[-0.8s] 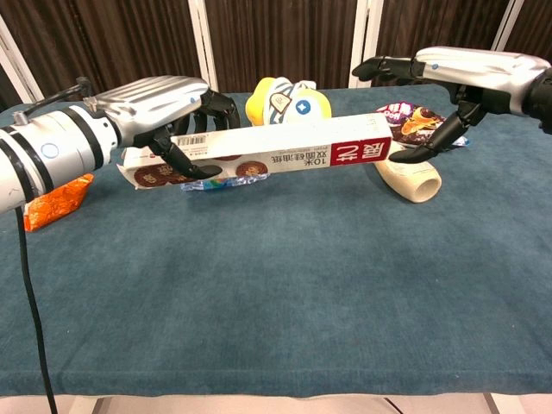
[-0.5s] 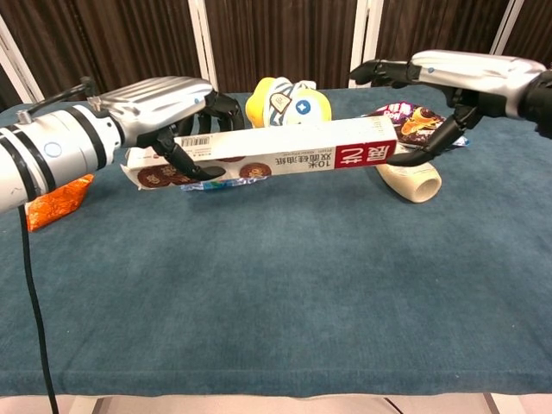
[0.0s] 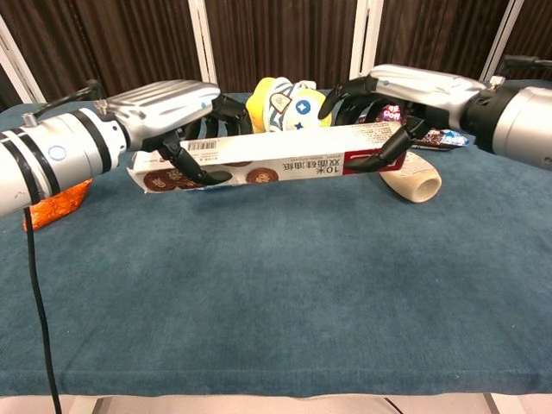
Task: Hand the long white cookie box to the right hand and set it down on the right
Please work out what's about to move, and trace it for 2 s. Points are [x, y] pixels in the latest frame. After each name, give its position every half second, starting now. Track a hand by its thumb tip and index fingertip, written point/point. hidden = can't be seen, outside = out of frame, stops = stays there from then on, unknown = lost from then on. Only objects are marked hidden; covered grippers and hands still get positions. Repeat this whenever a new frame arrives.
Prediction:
long white cookie box: [267, 157] [263, 148] [296, 117] [438, 164] [490, 224]
left robot hand: [231, 176]/[248, 139] [227, 167]/[242, 129] [209, 160]/[239, 65] [16, 164]/[41, 68] outside
right robot hand: [344, 166]/[320, 117] [337, 158]/[329, 120] [361, 133]/[358, 91] [517, 184]/[509, 138] [536, 173]/[550, 129]

